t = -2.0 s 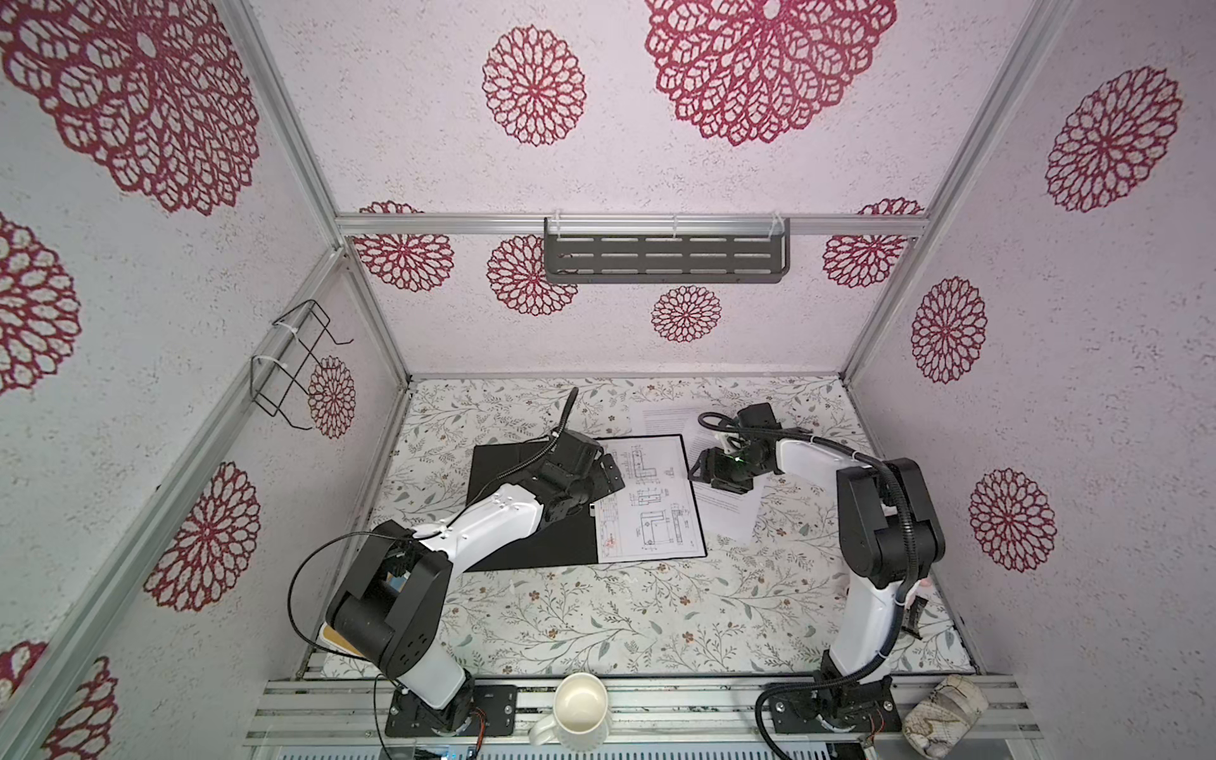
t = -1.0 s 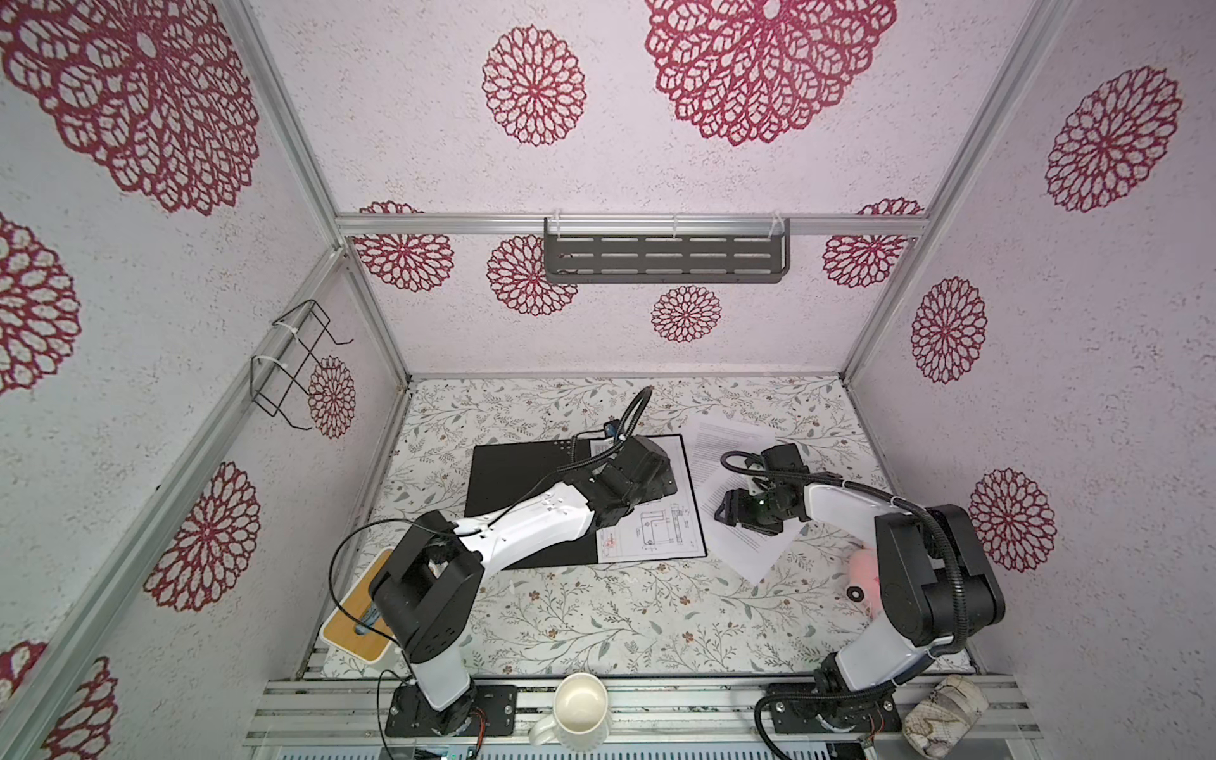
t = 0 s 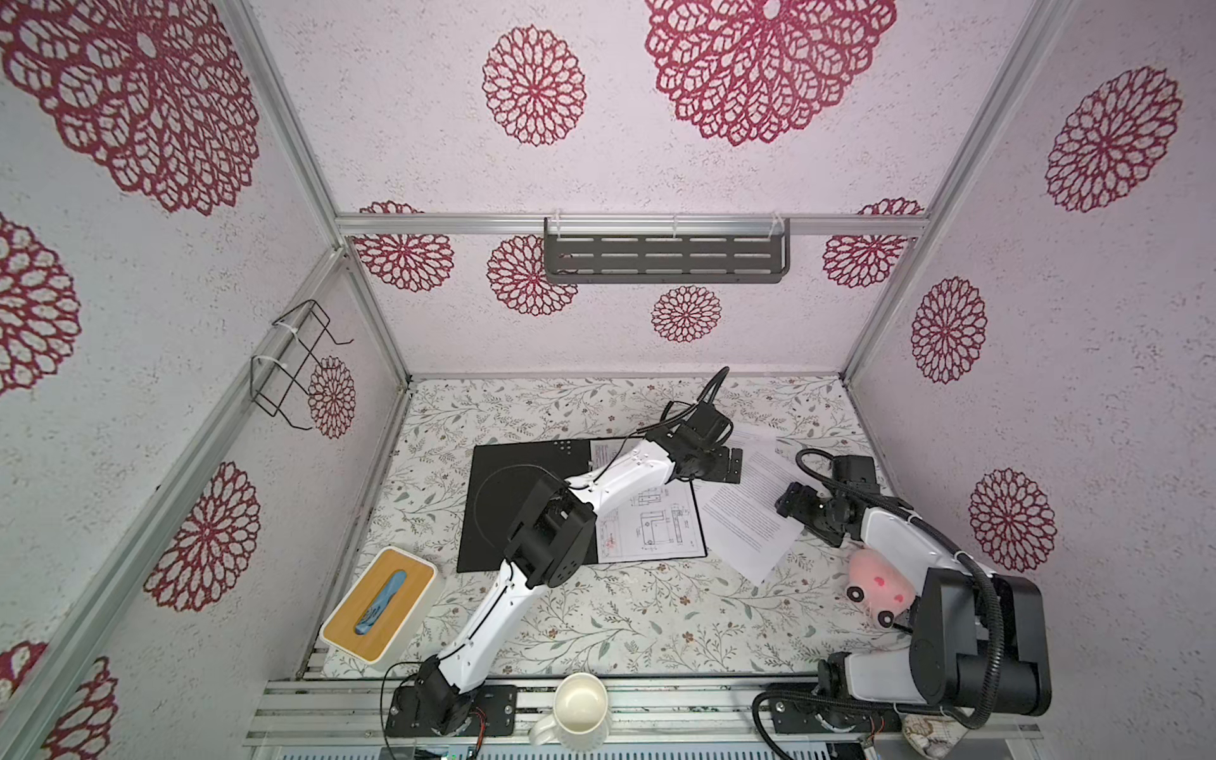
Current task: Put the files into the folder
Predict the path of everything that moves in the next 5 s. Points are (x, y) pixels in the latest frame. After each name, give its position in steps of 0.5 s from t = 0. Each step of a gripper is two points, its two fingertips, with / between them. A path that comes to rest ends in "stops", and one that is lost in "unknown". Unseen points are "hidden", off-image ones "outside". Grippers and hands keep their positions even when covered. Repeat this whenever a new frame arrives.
robot's left gripper: (699, 467)/(741, 470) (711, 481)/(748, 483) (706, 486)/(743, 488) (705, 484)/(742, 486) (710, 487)/(746, 488) (714, 490)/(748, 491) (719, 493)/(752, 491) (724, 495)/(756, 492) (728, 495)/(758, 488) (730, 495)/(759, 484) (730, 488)/(759, 474)
robot's right gripper: (777, 504)/(811, 525) (786, 517)/(816, 542) (784, 517)/(812, 543) (783, 516)/(811, 542) (780, 516)/(805, 543) (776, 508)/(797, 534) (771, 503)/(789, 530) stops

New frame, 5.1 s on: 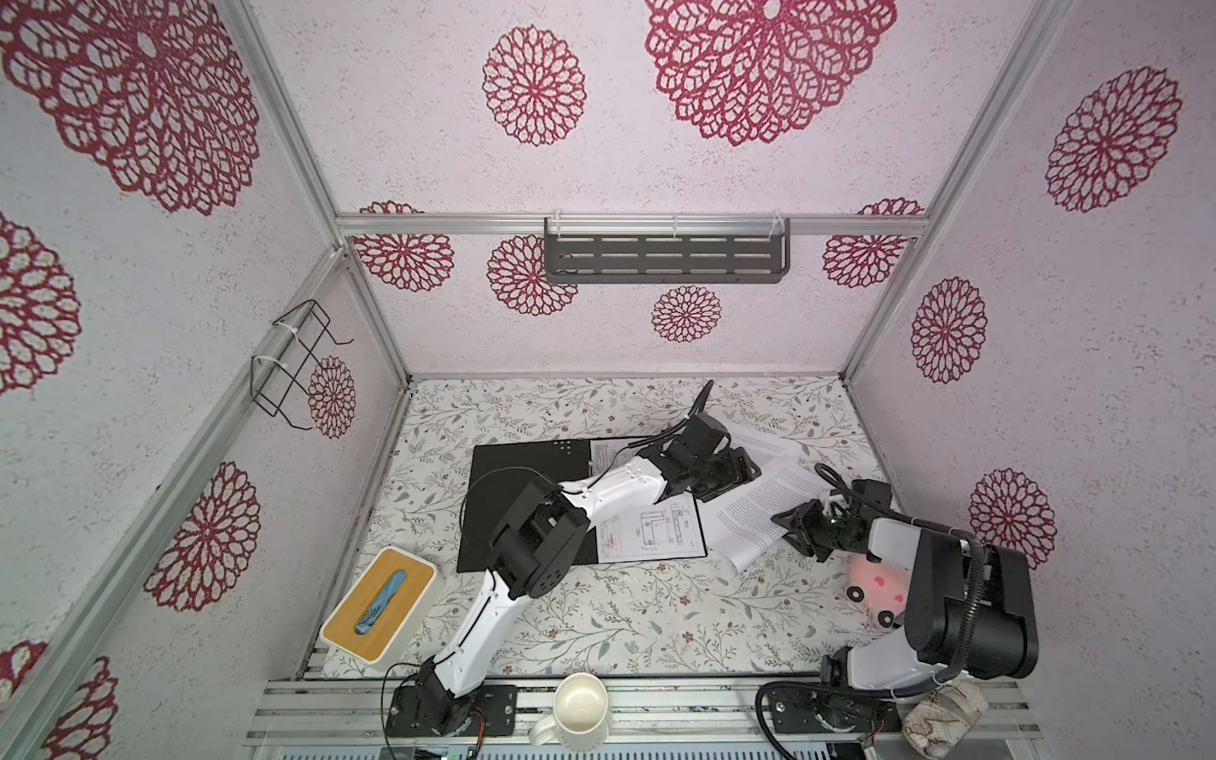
white printed paper sheet: (764, 513) (764, 513) (768, 515) (768, 515) (768, 515) (767, 514) (766, 511) (766, 506) (764, 496) (762, 485) (764, 483)
robot's left gripper: (732, 487)/(761, 473) (719, 537)/(750, 521) (725, 564)/(752, 545) (733, 563)/(755, 543) (731, 568)/(749, 549) (738, 558)/(749, 544) (742, 548)/(749, 540) (749, 537)/(750, 535) (752, 517)/(752, 516) (752, 498)/(753, 497) (757, 493)/(758, 492)
robot's right gripper: (773, 518)/(780, 532) (774, 520)/(781, 534) (776, 521)/(783, 535) (777, 519)/(784, 533) (777, 519)/(784, 533) (777, 519)/(784, 533) (777, 519)/(784, 533) (777, 515)/(787, 534) (781, 493)/(798, 522) (791, 489)/(805, 519) (793, 494)/(802, 515)

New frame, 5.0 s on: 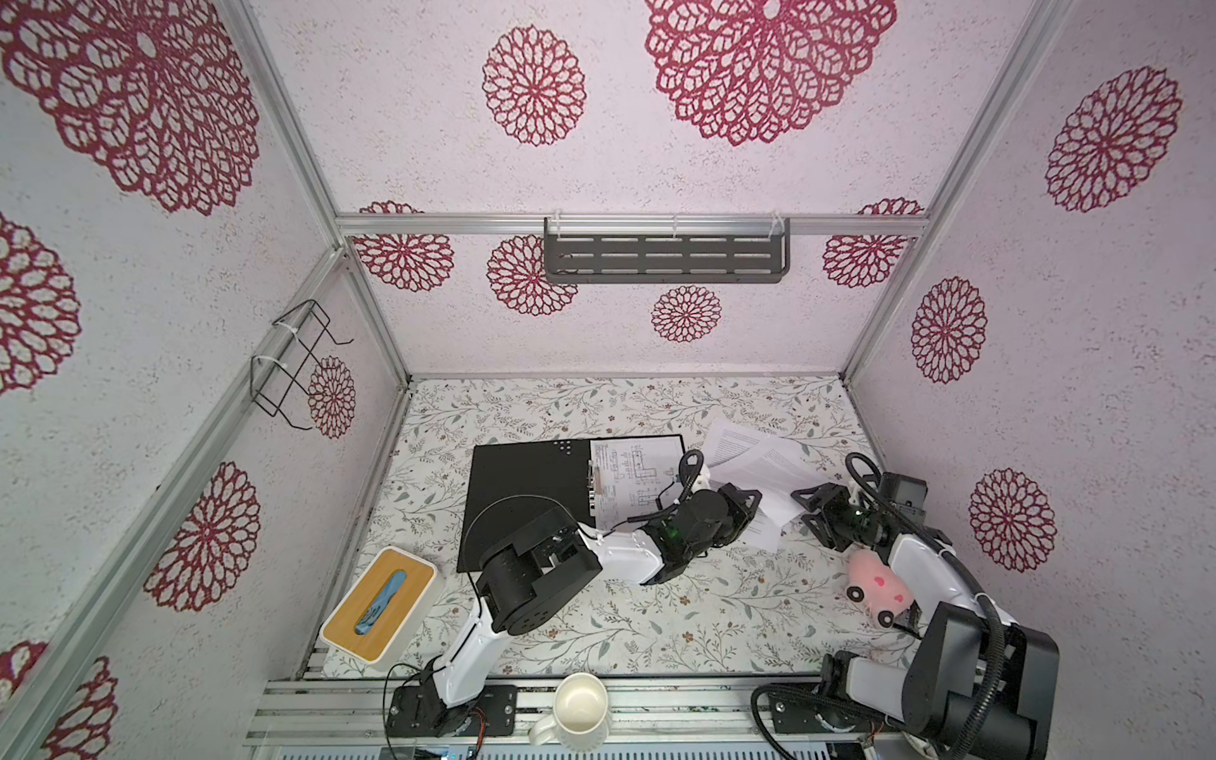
white printed paper sheet: (764, 483) (765, 484) (766, 487) (766, 491) (773, 488) (736, 481) (682, 473) (664, 504) (656, 493) (646, 492) (644, 491)
robot's left gripper: (757, 493)/(758, 492) (758, 494)/(759, 493) (759, 498)/(760, 497) (753, 509)/(759, 500) (729, 515)/(742, 499) (654, 522)/(683, 491) (573, 544)/(603, 509) (556, 562)/(585, 526) stops
robot's right gripper: (793, 494)/(802, 516) (798, 491)/(801, 501) (796, 502)/(799, 509) (798, 506)/(799, 508) (803, 493)/(803, 494) (751, 415)/(752, 416) (695, 397)/(695, 398) (697, 505)/(698, 505) (688, 491)/(689, 492) (675, 491)/(676, 491) (673, 490)/(674, 490)

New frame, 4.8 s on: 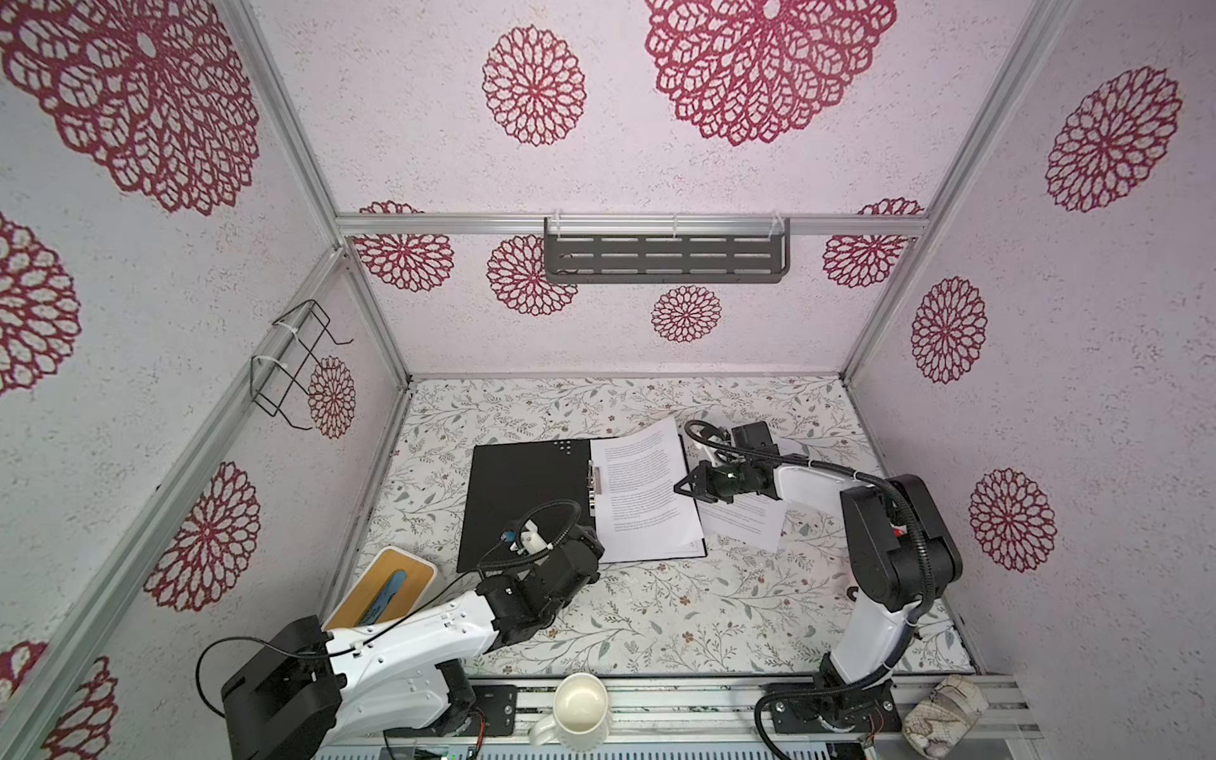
white printed paper sheet: (747, 484) (747, 484) (747, 484) (747, 484) (748, 485) (752, 490) (761, 497) stops
robot's left gripper: (562, 566)/(591, 531) (562, 566)/(591, 531) (561, 567)/(590, 532) (565, 556)/(596, 521) (584, 514)/(620, 486) (646, 457)/(684, 440) (686, 461)/(719, 447) (716, 470)/(748, 458) (712, 486)/(742, 471) (717, 486)/(745, 471) (722, 490)/(750, 474)
robot's right gripper: (674, 489)/(675, 489) (672, 492)/(673, 492) (668, 488)/(683, 494) (685, 473)/(711, 481) (697, 483)/(724, 493) (710, 503)/(737, 513) (722, 495)/(756, 509) (777, 492)/(813, 517) (789, 511)/(821, 541) (781, 512)/(808, 541) (774, 508)/(796, 536)

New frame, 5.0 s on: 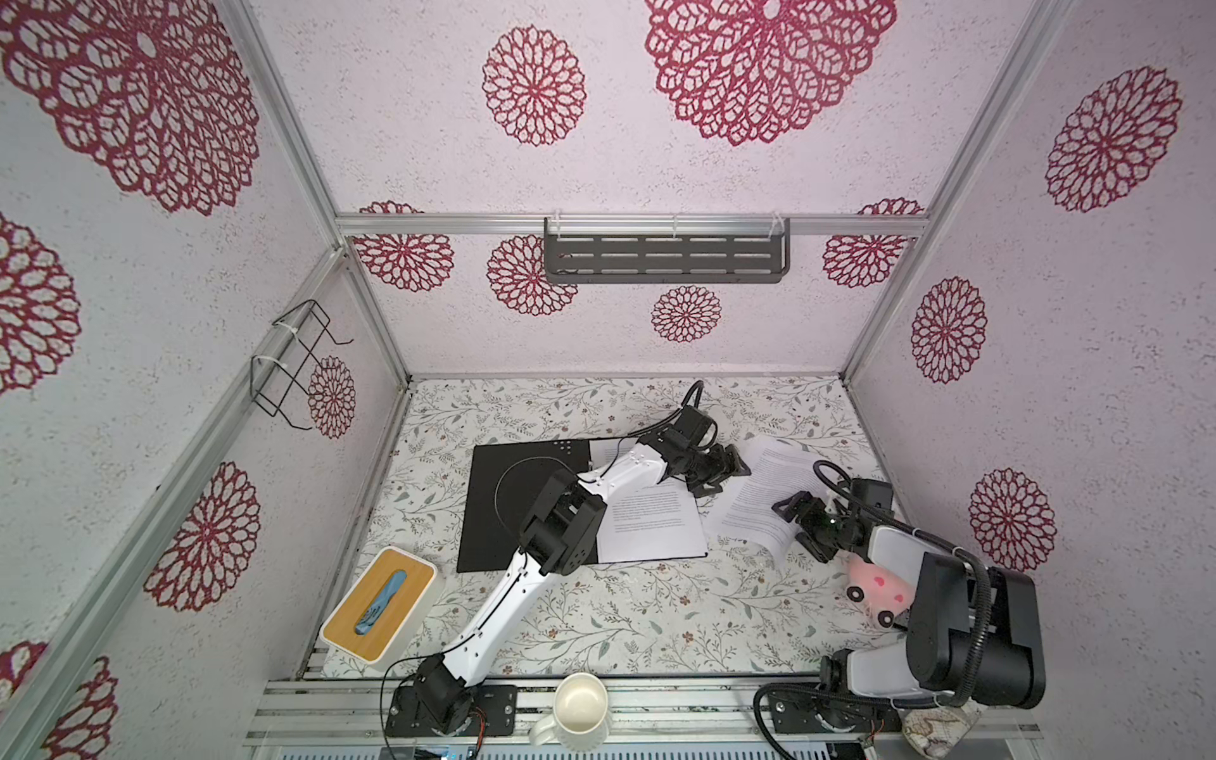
robot's left gripper: (723, 490)/(750, 474) (734, 497)/(761, 480) (726, 497)/(756, 478) (753, 556)/(781, 535) (750, 562)/(770, 539) (755, 551)/(766, 533) (756, 546)/(762, 535) (757, 538)/(760, 533) (755, 534)/(756, 533) (750, 516)/(750, 515) (749, 508)/(749, 507)
robot's right gripper: (773, 508)/(795, 536) (769, 517)/(781, 536) (771, 519)/(781, 537) (772, 519)/(782, 538) (772, 519)/(782, 538) (772, 519)/(783, 538) (774, 519)/(786, 539) (777, 521)/(790, 543) (777, 521)/(792, 546) (790, 502)/(808, 534) (795, 520)/(810, 554)

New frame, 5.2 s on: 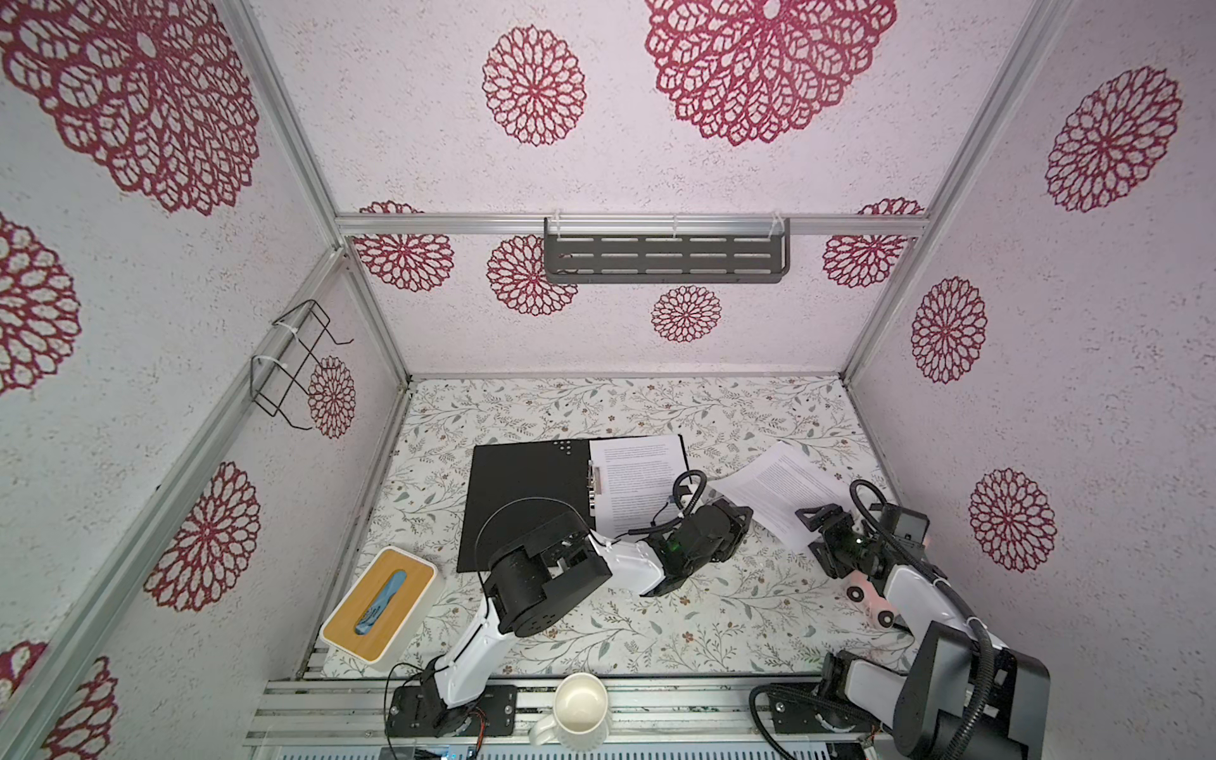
white printed paper sheet: (783, 494) (783, 494) (783, 491) (798, 486) (772, 454) (702, 405) (674, 426) (665, 489) (652, 492) stops
robot's left gripper: (748, 509)/(749, 508) (749, 509)/(749, 508) (747, 511)/(747, 509) (741, 515)/(755, 493) (720, 496)/(750, 469) (611, 526)/(647, 497) (553, 559)/(585, 524) (540, 573)/(569, 536) stops
robot's right gripper: (798, 512)/(810, 543) (800, 512)/(804, 527) (805, 510)/(806, 514) (811, 498)/(811, 500) (807, 442)/(807, 443) (692, 390)/(692, 390) (701, 470)/(701, 471) (696, 502)/(697, 503) (683, 492)/(684, 492) (674, 492)/(674, 492) (672, 492)/(672, 493)

